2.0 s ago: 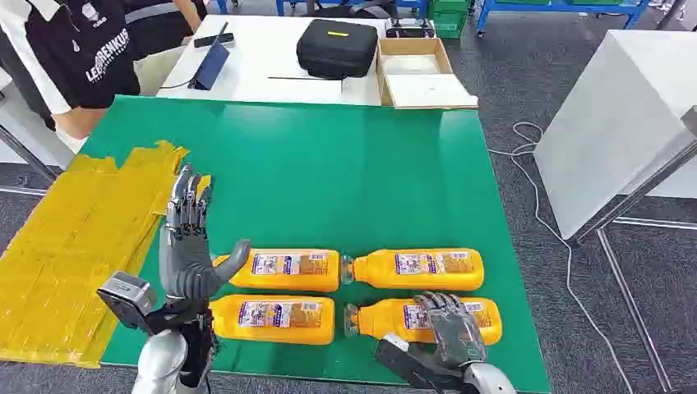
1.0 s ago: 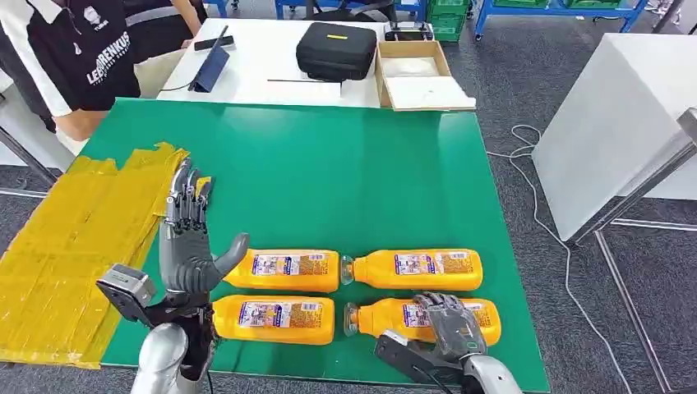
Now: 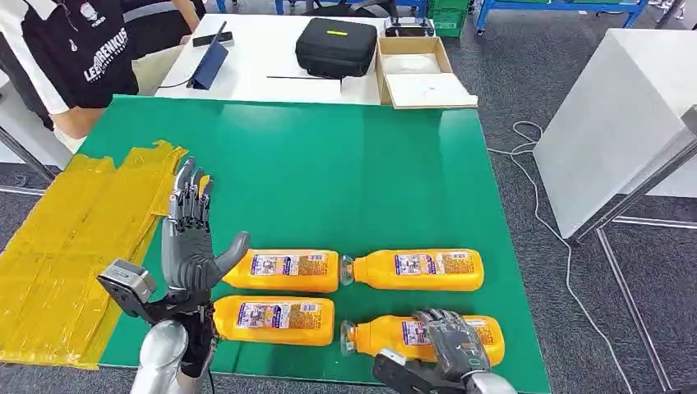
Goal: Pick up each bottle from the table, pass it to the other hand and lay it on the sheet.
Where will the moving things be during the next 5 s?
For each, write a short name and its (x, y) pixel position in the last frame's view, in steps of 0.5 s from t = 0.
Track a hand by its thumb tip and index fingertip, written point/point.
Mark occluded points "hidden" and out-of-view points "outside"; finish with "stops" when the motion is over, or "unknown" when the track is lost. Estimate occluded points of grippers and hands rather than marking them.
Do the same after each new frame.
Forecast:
orange juice bottle: (426, 340) (428, 323) (458, 276) (521, 247) (518, 239) (483, 226) (440, 215) (392, 216) (369, 219) (368, 221) (358, 224)
left robot hand: (244, 233)/(209, 182) (243, 233)/(209, 183) (247, 231)/(216, 185) (268, 231)/(236, 183) (283, 241)/(253, 190) (312, 258)/(285, 200) (334, 262)/(306, 199) (356, 266)/(328, 199) (371, 269)/(347, 192) (380, 264)/(360, 181) (380, 258)/(361, 172)
right robot hand: (414, 358)/(415, 313) (417, 348)/(419, 296) (443, 309)/(458, 248) (495, 279)/(547, 225) (492, 271)/(549, 223) (460, 255)/(515, 213) (422, 245)/(470, 201) (382, 248)/(421, 200) (363, 254)/(397, 203) (362, 254)/(396, 204) (353, 258)/(387, 206)

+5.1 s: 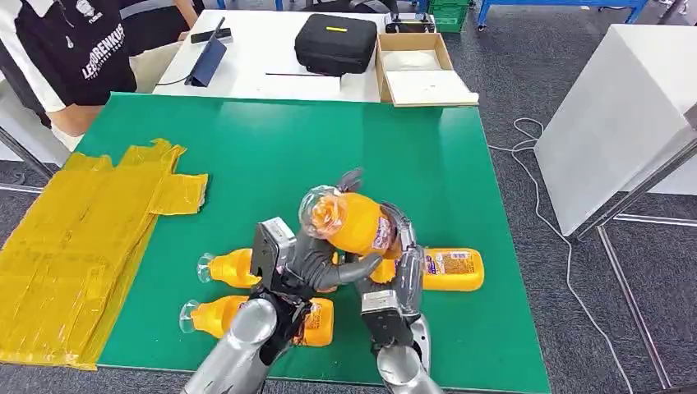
orange juice bottle: (355, 224) (346, 224) (337, 223) (332, 223) (310, 216) (265, 199) (147, 182) (120, 185) (71, 201) (77, 222) (75, 240)
left robot hand: (379, 257)/(360, 171) (373, 250)/(357, 179) (366, 243)/(354, 186) (363, 241)/(352, 189) (337, 232)/(326, 181) (285, 211)/(272, 164) (189, 180)/(147, 142) (151, 195)/(117, 150) (122, 212)/(104, 167) (131, 236)/(123, 195) (130, 252)/(121, 213)
right robot hand: (351, 259)/(384, 207) (345, 262)/(375, 205) (339, 264)/(366, 204) (335, 266)/(362, 204) (337, 276)/(381, 210) (343, 298)/(426, 223) (387, 294)/(488, 236) (423, 289)/(528, 236) (445, 295)/(546, 244) (439, 298)/(531, 244) (431, 300)/(516, 244)

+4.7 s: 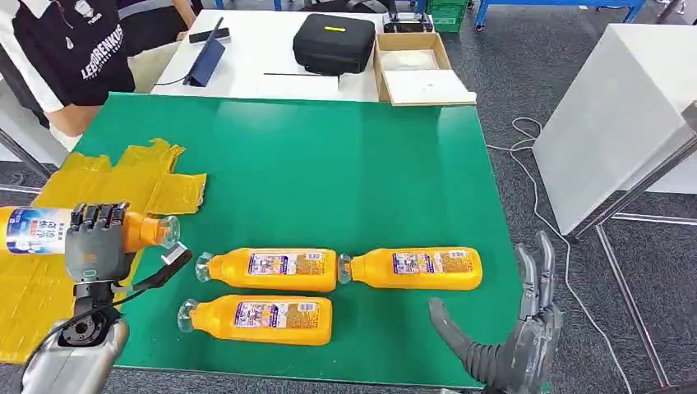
orange juice bottle: (76, 231) (74, 246) (78, 260) (116, 224) (129, 216) (131, 213) (131, 212) (129, 206) (142, 166) (163, 112) (163, 112)
left robot hand: (132, 244)/(124, 205) (128, 258)/(119, 218) (131, 272)/(124, 233) (134, 273)/(122, 225) (142, 275)/(126, 223) (172, 242)/(133, 185) (182, 205)/(125, 159) (227, 199)/(161, 150) (255, 200)/(187, 146) (260, 199)/(193, 142) (262, 200)/(197, 142)
right robot hand: (435, 301)/(521, 246) (429, 299)/(512, 243) (426, 297)/(506, 241) (425, 290)/(509, 234) (423, 288)/(501, 234) (451, 261)/(490, 198) (453, 268)/(477, 200) (450, 276)/(470, 222) (452, 288)/(469, 243) (456, 299)/(468, 252) (445, 297)/(451, 234)
human hand: outside outside outside outside outside outside (106, 75)/(110, 84) (105, 136)/(89, 162) (113, 138)/(88, 166) (129, 88)/(114, 99) (142, 89)/(151, 87)

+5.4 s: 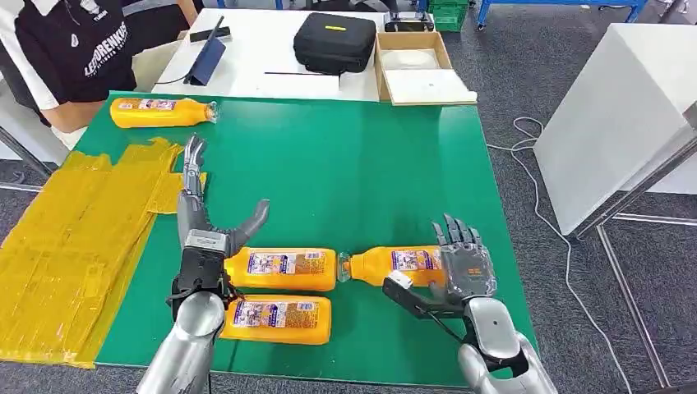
orange juice bottle: (414, 269) (409, 262) (407, 256) (407, 250) (408, 244) (412, 233) (417, 220) (422, 207) (402, 208) (377, 211) (359, 217)
left robot hand: (265, 201)/(202, 143) (265, 204)/(204, 147) (265, 206)/(205, 151) (265, 206)/(204, 154) (264, 207)/(204, 156) (269, 216)/(212, 165) (276, 226)/(223, 176) (283, 237)/(234, 187) (327, 253)/(286, 197) (381, 270)/(348, 207) (387, 251)/(369, 167)
right robot hand: (431, 286)/(435, 223) (424, 279)/(427, 222) (420, 272)/(424, 223) (422, 267)/(427, 224) (424, 262)/(431, 226) (426, 257)/(438, 219) (427, 252)/(446, 210) (429, 247)/(454, 201) (404, 248)/(436, 200) (374, 250)/(412, 201) (364, 255)/(390, 204)

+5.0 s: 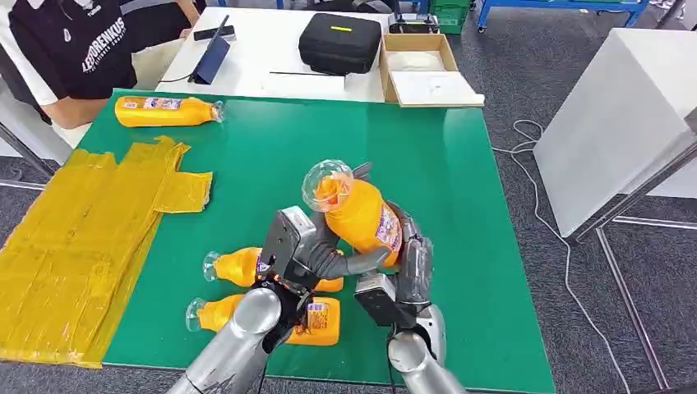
orange juice bottle: (359, 217) (354, 217) (351, 217) (349, 214) (348, 213) (350, 212) (269, 190) (168, 164) (206, 193) (210, 217) (163, 214)
left robot hand: (387, 251)/(369, 167) (386, 246)/(370, 170) (386, 240)/(373, 175) (384, 234)/(376, 180) (382, 232)/(376, 185) (384, 230)/(379, 182) (307, 199)/(287, 156) (211, 161)/(171, 123) (221, 222)/(234, 170) (228, 243)/(243, 198) (188, 232)/(190, 189)
right robot hand: (364, 255)/(390, 204) (359, 256)/(385, 203) (356, 256)/(383, 203) (355, 256)/(382, 201) (354, 256)/(381, 200) (349, 263)/(395, 200) (375, 282)/(444, 212) (409, 304)/(500, 226) (417, 293)/(505, 214) (415, 291)/(495, 212) (415, 301)/(488, 224)

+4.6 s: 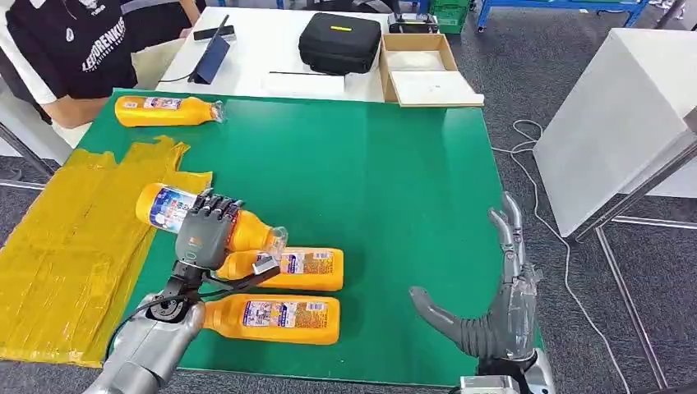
orange juice bottle: (209, 221) (151, 212) (82, 205) (74, 231) (94, 240) (114, 249) (120, 245) (126, 242) (139, 210) stops
left robot hand: (229, 246)/(242, 202) (178, 229)/(178, 186) (126, 218)/(110, 171) (120, 242)/(101, 194) (134, 251)/(120, 206) (148, 261)/(139, 219) (151, 263)/(134, 217) (155, 264)/(130, 214) (159, 266)/(138, 214) (172, 239)/(145, 176) (228, 235)/(186, 170)
right robot hand: (415, 292)/(492, 212) (415, 304)/(487, 226) (417, 315)/(485, 238) (419, 318)/(486, 243) (415, 321)/(480, 246) (411, 323)/(474, 249) (410, 323)/(472, 249) (409, 323)/(469, 248) (406, 321)/(464, 246) (423, 304)/(492, 243) (408, 291)/(444, 224)

